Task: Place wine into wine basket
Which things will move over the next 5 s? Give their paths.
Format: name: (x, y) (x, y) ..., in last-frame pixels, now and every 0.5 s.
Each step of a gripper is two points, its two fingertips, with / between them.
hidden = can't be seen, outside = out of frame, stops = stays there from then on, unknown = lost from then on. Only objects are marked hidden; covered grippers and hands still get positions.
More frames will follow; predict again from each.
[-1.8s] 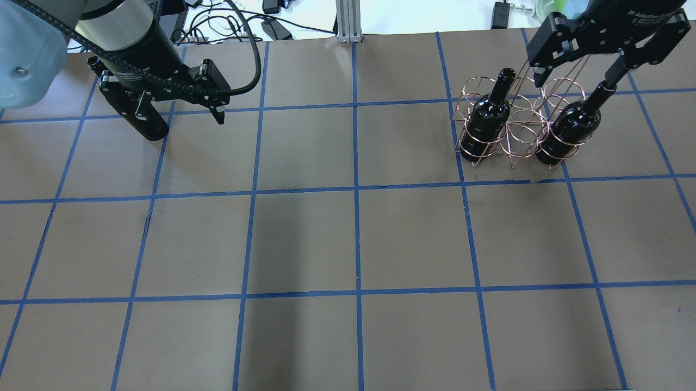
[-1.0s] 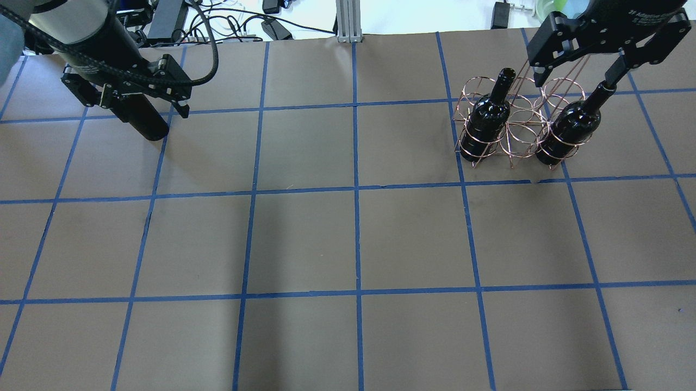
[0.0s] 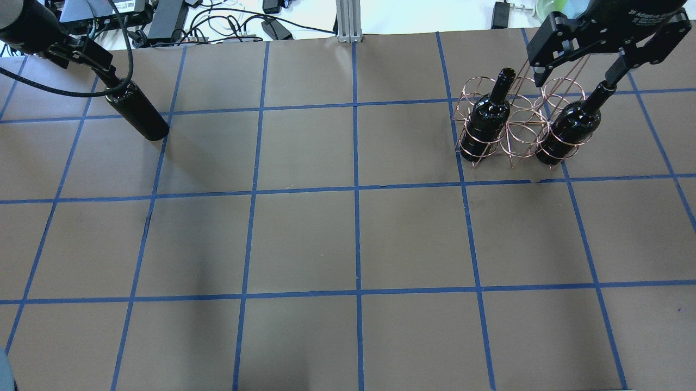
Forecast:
dark wine bottle: (135, 106) (135, 106) (135, 106) (135, 106) (135, 106) (135, 106) (135, 106) (147, 99) (161, 92) (203, 107) (259, 133)
robot's left gripper: (66, 64)/(110, 72) (74, 74)/(108, 78) (71, 68)/(109, 72) (81, 67)/(116, 68) (90, 67)/(119, 67) (95, 68)/(120, 68) (101, 67)/(116, 67) (103, 66)/(115, 67) (119, 48)/(132, 49) (195, 61)/(210, 60) (295, 108)/(311, 106)

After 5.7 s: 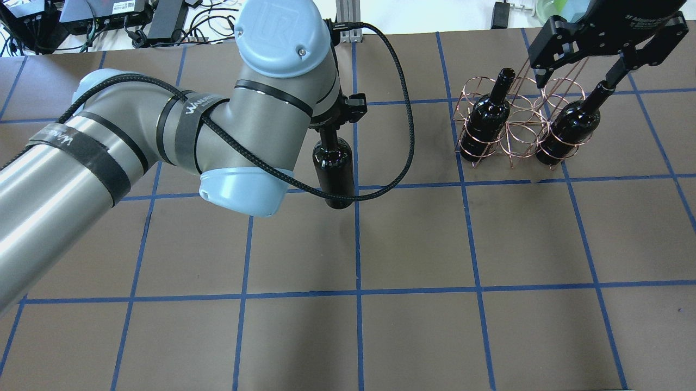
dark wine bottle: (334, 168) (336, 176) (337, 183) (339, 187) stops
robot's left gripper: (319, 126)/(336, 124) (322, 136)/(338, 133) (323, 146)/(338, 144) (322, 149)/(340, 146) (310, 151)/(352, 141) (277, 121)/(325, 111) (193, 103)/(245, 98) (152, 110)/(207, 106) (153, 133)/(207, 129) (151, 138)/(205, 134) (150, 137)/(204, 134)
robot's right gripper: (541, 83)/(607, 82) (539, 87)/(604, 86) (537, 90)/(601, 89) (540, 91)/(605, 89) (540, 93)/(605, 89) (536, 91)/(599, 88) (474, 89)/(535, 86) (392, 102)/(447, 100) (334, 130)/(386, 129) (312, 148)/(361, 147) (315, 157)/(359, 156)

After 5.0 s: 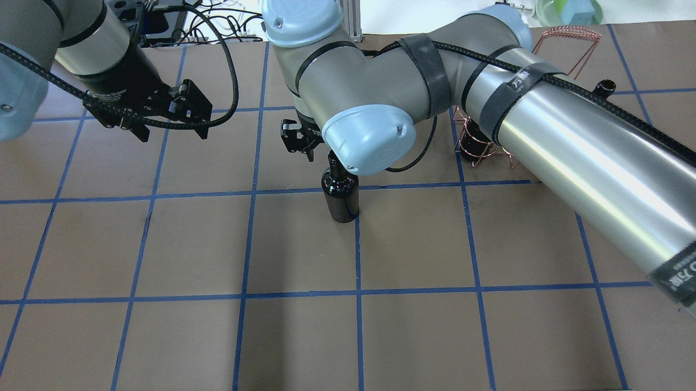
dark wine bottle: (340, 189) (340, 190) (350, 184) (381, 168) (435, 144) (526, 116) (567, 115) (558, 110) (554, 101) (555, 92) (553, 91)
robot's right gripper: (315, 157)/(359, 155) (323, 162)/(353, 160) (326, 165)/(343, 164) (345, 149)/(363, 148) (434, 108)/(456, 107) (531, 74)/(556, 71) (588, 67)/(613, 62) (585, 64)/(606, 60) (579, 57)/(599, 53) (583, 49)/(602, 45) (579, 46)/(597, 43)

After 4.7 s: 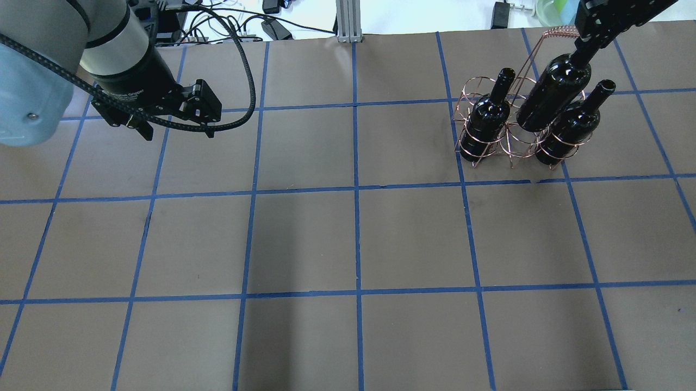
dark wine bottle: (556, 89) (552, 92) (548, 98) (544, 103) (540, 108) (535, 113) (532, 120) stops
robot's right gripper: (582, 47)/(600, 43) (577, 49)/(595, 45) (573, 55)/(590, 51) (567, 60)/(584, 56) (561, 66)/(577, 63) (557, 69)/(573, 66) (554, 78)/(570, 76) (554, 79)/(575, 76) (559, 71)/(609, 62) (586, 67)/(654, 68) (553, 80)/(626, 86)

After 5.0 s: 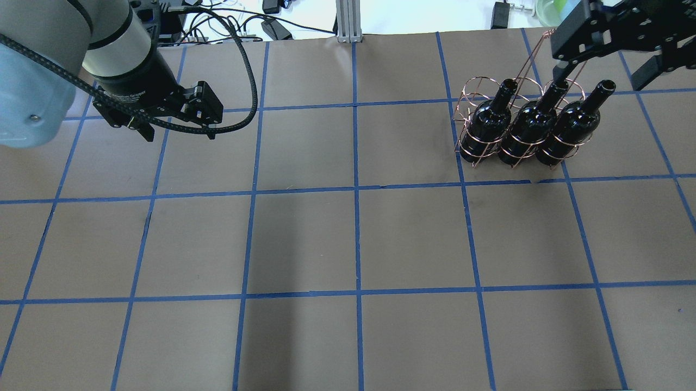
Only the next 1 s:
robot's right gripper: (555, 79)/(628, 85) (503, 112)/(570, 116) (494, 119)/(561, 123)

